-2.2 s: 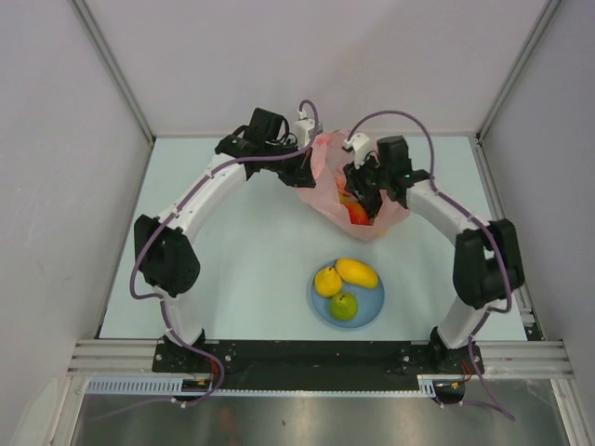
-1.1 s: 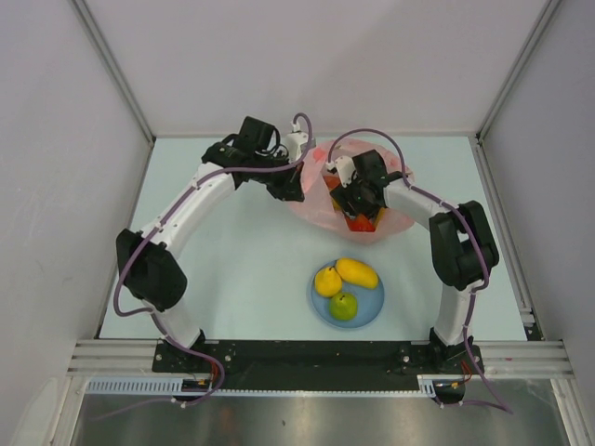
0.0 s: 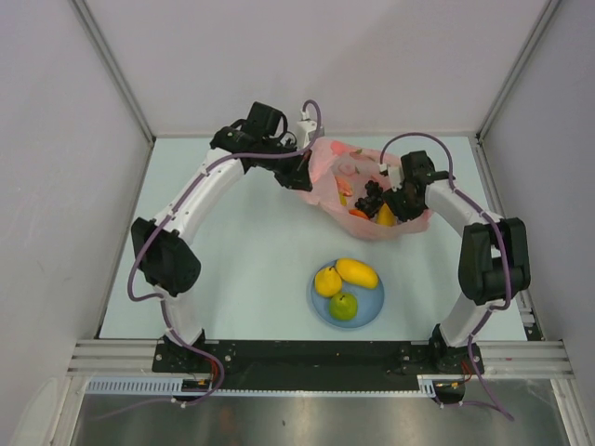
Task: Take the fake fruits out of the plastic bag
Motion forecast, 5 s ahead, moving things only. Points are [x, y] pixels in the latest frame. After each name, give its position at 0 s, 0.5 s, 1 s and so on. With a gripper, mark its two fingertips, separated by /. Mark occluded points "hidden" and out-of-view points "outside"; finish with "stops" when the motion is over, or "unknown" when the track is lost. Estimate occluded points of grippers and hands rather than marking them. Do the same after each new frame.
pink plastic bag: [365, 190] [368, 194] [366, 190] [360, 192] [359, 192] [358, 193] [357, 194] [356, 195] [356, 197] [354, 203] [355, 205]
red-orange mango: [363, 220] [361, 221] [356, 216] [355, 219] [362, 219] [369, 243] [377, 275] [378, 298] [365, 296] stops
yellow-green starfruit: [338, 198] [338, 200] [337, 198] [337, 197] [336, 196] [333, 196] [330, 196] [327, 196] [327, 197] [328, 199] [327, 202]
robot's left gripper: [312, 189]/[312, 189] [322, 203]/[322, 203] [321, 205]/[321, 205] [315, 205]/[315, 205] [312, 205]/[312, 205] [313, 203]/[313, 203] [301, 204]/[301, 204] [288, 214]/[288, 214] [288, 216]/[288, 216] [291, 224]/[291, 224] [299, 226]/[299, 226]
robot's right gripper: [399, 223]/[414, 214] [388, 224]/[406, 220] [382, 210]/[399, 207] [352, 206]/[367, 198] [350, 222]/[360, 215] [363, 188]/[373, 177] [365, 292]/[368, 277] [368, 304]/[369, 289] [357, 301]/[364, 269] [363, 213]/[381, 197] [363, 215]/[385, 204]

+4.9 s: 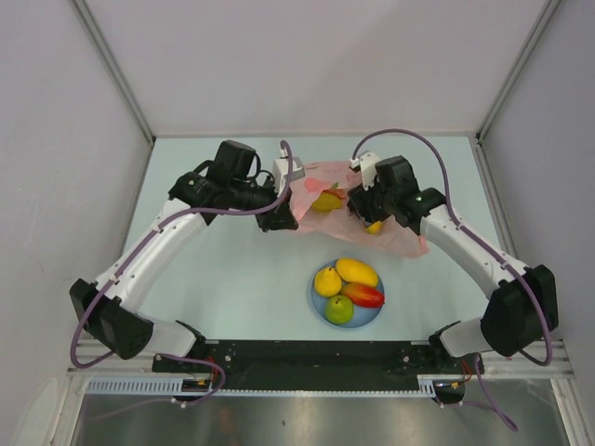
pink plastic bag: [355, 206] [356, 199] [358, 202] [353, 201] [353, 199] [357, 197] [361, 196] [365, 197] stops
long yellow papaya: [376, 219] [375, 213] [376, 217] [377, 214] hidden [351, 189] [350, 227] [351, 313] hidden hidden hidden
robot's right gripper: [361, 215]/[379, 202] [378, 214]/[399, 214] [352, 205]/[370, 203] [366, 210]/[383, 209] [373, 218]/[388, 217] [356, 199]/[365, 195] [352, 235]/[358, 226] [368, 320]/[364, 308] [370, 323]/[364, 313] [363, 319]/[356, 305] [372, 322]/[362, 299]

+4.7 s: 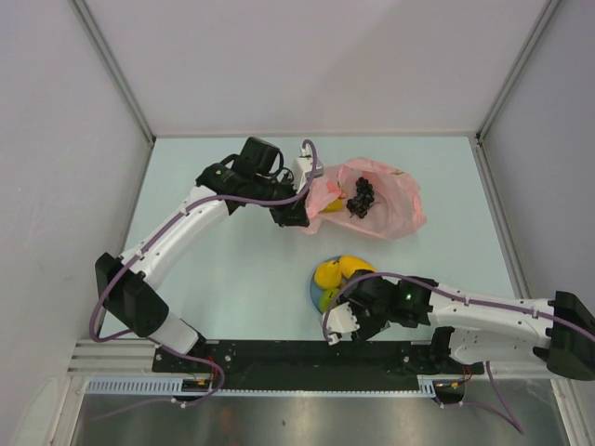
pink plastic bag: [365, 198] [365, 198] [365, 200] [365, 200] [365, 200] [361, 200] [351, 201] [346, 196] [343, 195] [344, 192] [347, 188]
yellow-green starfruit: [329, 203] [329, 203] [329, 203] [329, 203] [329, 204] [330, 204] [328, 203] [324, 200] hidden [325, 185] [335, 191]
robot's left gripper: [309, 224]/[309, 224] [310, 225]/[310, 225] [311, 227]/[311, 227] [312, 227]/[312, 227] [313, 228]/[313, 228] [307, 231]/[307, 231] [286, 223]/[286, 223] [277, 215]/[277, 215] [284, 205]/[284, 205] [281, 194]/[281, 194] [285, 196]/[285, 196]
robot's right gripper: [366, 321]/[356, 299] [371, 325]/[364, 307] [361, 321]/[357, 305] [360, 319]/[357, 305] [372, 278]/[376, 252] [351, 221]/[356, 214] [344, 231]/[353, 221] [332, 213]/[344, 196] [322, 213]/[333, 194] [322, 212]/[329, 199] [337, 204]/[344, 188]

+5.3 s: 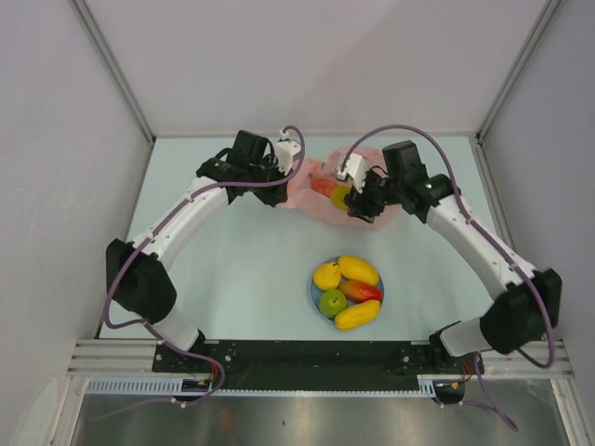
pink plastic bag: [348, 187] [352, 186] [354, 186] [354, 186] [348, 189] [341, 203] [335, 205] [332, 191] [334, 192] [338, 191] [341, 186]
yellow-green starfruit: [345, 198] [350, 250] [350, 274] stops
watermelon slice: [326, 187] [328, 187] [328, 188] [328, 188] [327, 189] [324, 189] [326, 190] [326, 186] [327, 193] [334, 195] [338, 185]
robot's left gripper: [286, 199]/[286, 199] [290, 200]/[290, 200] [290, 200]/[290, 200] [290, 202]/[290, 202] [290, 209]/[290, 209] [272, 226]/[272, 226] [268, 233]/[268, 233] [272, 228]/[272, 228] [276, 218]/[276, 218] [281, 210]/[281, 210] [284, 198]/[286, 200]
robot's right gripper: [348, 212]/[355, 194] [367, 280]/[367, 261] [357, 287]/[355, 269] [363, 284]/[362, 251] [356, 204]/[370, 184] [347, 226]/[353, 218] [334, 210]/[344, 194] [322, 186]/[333, 166] [325, 195]/[332, 182] [336, 193]/[336, 192] [355, 180]/[357, 176]

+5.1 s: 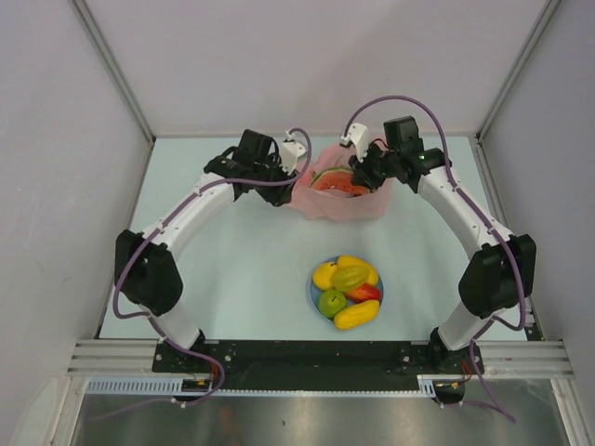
watermelon slice: [339, 181] [332, 169] [328, 180] [321, 177] [315, 181] [309, 208] [338, 258] [359, 293] [356, 295] stops
robot's left gripper: [281, 192]/[290, 200] [268, 163]/[287, 182] [295, 202]/[305, 204] [316, 182]/[319, 182] [316, 177]/[317, 177] [302, 211]/[303, 214] [336, 254]/[335, 257] [365, 287]/[364, 290] [358, 290]/[358, 293] [358, 286]/[360, 300] [358, 292]/[358, 292]
robot's right gripper: [355, 179]/[357, 175] [351, 168]/[354, 164] [345, 188]/[348, 187] [334, 188]/[337, 188] [325, 189]/[341, 189] [399, 156]/[416, 160] [407, 164]/[427, 167] [416, 175]/[441, 176] [427, 184]/[453, 188] stops

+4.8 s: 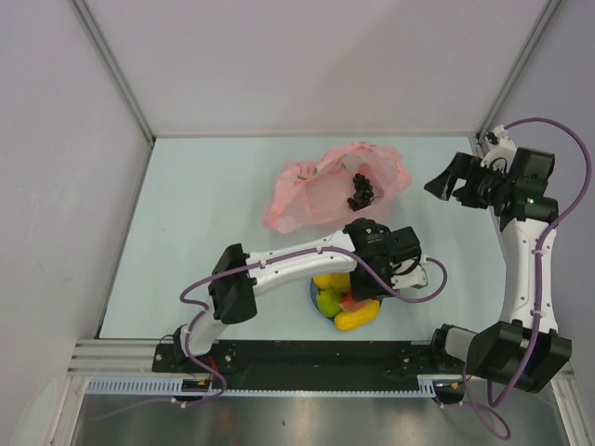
robot's left gripper: [358, 286]/[359, 301] [356, 292]/[356, 292] [347, 287]/[348, 298] [346, 271]/[350, 299] [313, 164]/[333, 192] [260, 176]/[283, 196] [286, 217]/[286, 217] [295, 199]/[295, 199] [296, 199]/[296, 199] stops
robot's right gripper: [427, 186]/[453, 192] [426, 188]/[452, 195] [426, 191]/[452, 197] [427, 190]/[452, 198] [393, 180]/[419, 169] [348, 193]/[359, 181] [375, 242]/[383, 233] [350, 194]/[359, 184] [366, 201]/[370, 196] [374, 204]/[381, 187] [363, 208]/[365, 194]

